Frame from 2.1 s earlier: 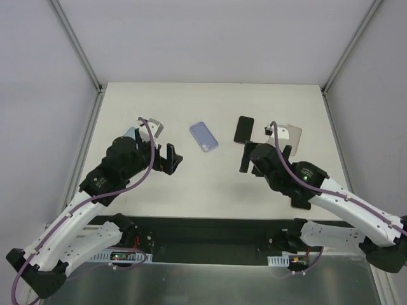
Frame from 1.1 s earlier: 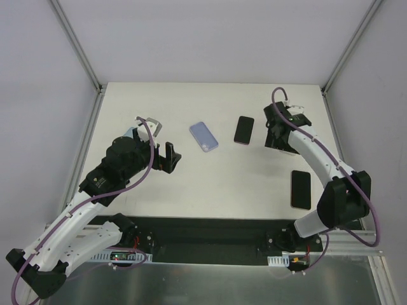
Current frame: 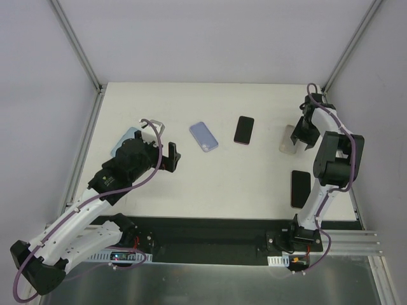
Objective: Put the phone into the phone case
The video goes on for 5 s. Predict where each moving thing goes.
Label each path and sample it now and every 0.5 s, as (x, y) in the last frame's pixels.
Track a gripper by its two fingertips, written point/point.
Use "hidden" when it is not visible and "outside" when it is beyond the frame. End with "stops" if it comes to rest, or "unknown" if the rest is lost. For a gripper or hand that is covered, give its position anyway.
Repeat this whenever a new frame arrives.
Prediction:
clear pinkish phone case: (290, 140) (285, 139) (267, 146) (223, 168) (207, 177) (207, 177) (207, 178) (206, 181) (206, 184) stops
robot's left gripper: (157, 145)/(179, 154) (157, 144)/(178, 153) (153, 143)/(175, 151) (124, 142)/(149, 142) (123, 142)/(148, 141) (140, 145)/(164, 145) (177, 155)/(196, 159) (194, 170)/(203, 173) (201, 182)/(202, 182) (186, 167)/(204, 170) (156, 156)/(178, 162)
robot's right gripper: (296, 144)/(306, 149) (297, 147)/(298, 147) (281, 133)/(281, 133) (229, 159)/(229, 159) (212, 166)/(210, 164) (219, 149)/(223, 139) (245, 128)/(266, 129) (257, 135)/(278, 139) (254, 138)/(274, 143) (245, 133)/(265, 138) (234, 129)/(253, 133)

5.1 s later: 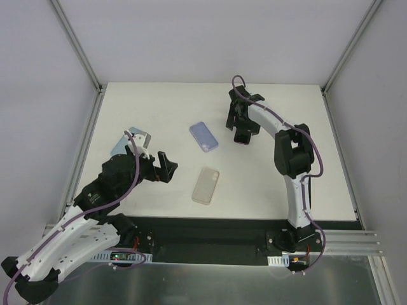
black phone with pink edge: (244, 130) (244, 130) (245, 130) (252, 149) (249, 164) (248, 165) (246, 167) (234, 174) (216, 181) (212, 183) (210, 185)
robot's left gripper: (155, 157)/(177, 164) (155, 161)/(176, 167) (162, 171)/(181, 175) (178, 186)/(192, 187) (190, 192)/(201, 192) (199, 196)/(209, 197) (176, 157)/(196, 160) (150, 163)/(172, 162) (152, 174)/(173, 172) (154, 178)/(174, 175) (154, 178)/(174, 176)
robot's right gripper: (234, 130)/(253, 134) (234, 134)/(253, 139) (238, 136)/(253, 140) (244, 156)/(259, 158) (242, 173)/(260, 172) (239, 163)/(256, 161) (241, 163)/(256, 162) (228, 173)/(243, 172) (201, 178)/(216, 179) (198, 178)/(213, 180) (202, 180)/(218, 182)

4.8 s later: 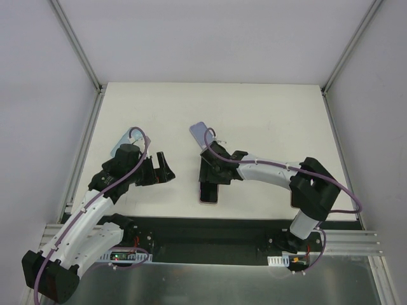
robot's left gripper: (154, 178)/(174, 175) (155, 179)/(175, 176) (158, 180)/(177, 176) (181, 184)/(190, 182) (200, 187)/(204, 186) (209, 192)/(211, 191) (208, 185)/(208, 185) (204, 191)/(204, 191) (207, 194)/(207, 194) (202, 189)/(203, 189) (202, 192)/(203, 192)
robot's right gripper: (201, 180)/(217, 182) (205, 180)/(220, 182) (206, 178)/(223, 180) (216, 186)/(228, 186) (220, 192)/(229, 191) (221, 197)/(226, 197) stops

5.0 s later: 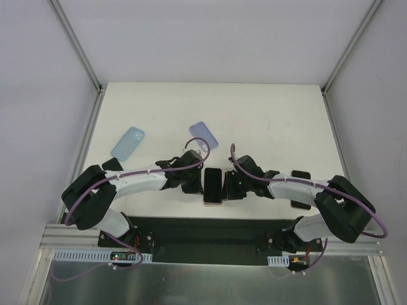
clear pinkish phone case: (213, 187) (214, 187) (214, 187) (214, 187) (214, 187) (214, 187) (215, 187) (215, 187) (213, 188) (216, 192) (220, 194)
black phone with pink edge: (213, 186) (214, 186) (214, 186) (214, 186) (214, 186) (214, 187) (215, 187) (215, 187) (213, 187) (216, 191) (220, 193)
robot's left gripper: (202, 192)/(203, 192) (205, 195)/(206, 195) (211, 198)/(211, 198) (195, 173)/(204, 171) (200, 176)/(207, 176) (205, 178)/(209, 178) (206, 180)/(209, 179) (207, 180)/(209, 179) (206, 180)/(208, 179) (208, 184)/(210, 183) (209, 192)/(211, 191)
robot's right gripper: (219, 198)/(223, 198) (219, 198)/(223, 199) (219, 199)/(223, 199) (220, 190)/(230, 191) (220, 180)/(230, 180) (219, 185)/(230, 185) (211, 184)/(223, 184) (212, 182)/(222, 184) (211, 181)/(220, 185) (208, 181)/(213, 184) (217, 186)/(219, 186)

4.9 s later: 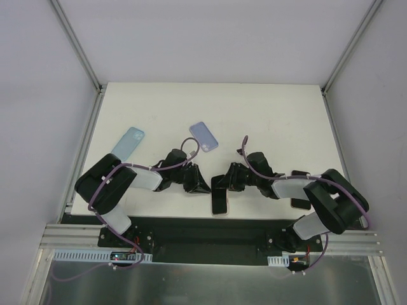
clear pinkish phone case: (219, 195) (223, 187) (219, 180) (216, 179) (217, 180) (217, 182) (215, 185) (212, 186) stops
black phone with pink edge: (219, 194) (223, 186) (219, 180) (216, 179) (217, 180) (217, 182) (215, 185) (212, 186) stops
robot's left gripper: (210, 191)/(211, 190) (197, 175)/(206, 176) (204, 181)/(208, 187) (212, 184)/(212, 187) (214, 187)/(214, 188) (214, 189)/(214, 190) (212, 191)/(213, 192) stops
robot's right gripper: (216, 186)/(218, 187) (220, 181)/(222, 181) (216, 166)/(217, 165) (210, 171)/(211, 169) (208, 170)/(213, 168) (209, 168)/(215, 169) (209, 168)/(214, 169) (208, 170)/(209, 170) (205, 170)/(207, 169) (207, 168)/(207, 168) (207, 171)/(209, 170)

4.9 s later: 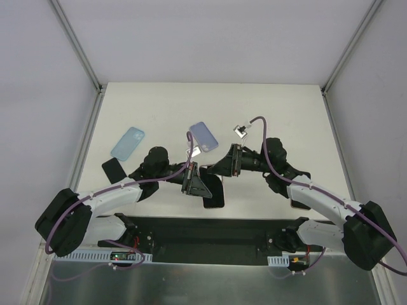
clear pinkish phone case: (212, 186) (210, 186) (209, 188) (215, 200) (217, 203) (217, 201) (219, 203) (219, 203) (218, 201) (218, 187) (219, 181)
black phone with pink edge: (212, 186) (210, 186) (209, 188) (215, 200) (217, 203) (217, 201) (219, 203) (219, 203) (218, 201) (218, 187) (219, 181)
robot's left gripper: (212, 192)/(212, 193) (211, 191)/(211, 192) (210, 191)/(210, 193) (207, 185)/(207, 191) (207, 186)/(207, 187) (205, 182)/(208, 185) (208, 185)/(211, 187) (211, 184)/(211, 185) (210, 182)/(211, 183) (210, 183)/(213, 184) (214, 185)/(214, 186)
robot's right gripper: (207, 171)/(209, 170) (211, 176)/(212, 175) (210, 179)/(210, 178) (216, 190)/(216, 190) (217, 194)/(217, 193) (217, 192)/(217, 191) (218, 194)/(218, 193) (216, 194)/(219, 192) (219, 191)/(219, 191) (220, 178)/(221, 177) (218, 172)/(222, 171)

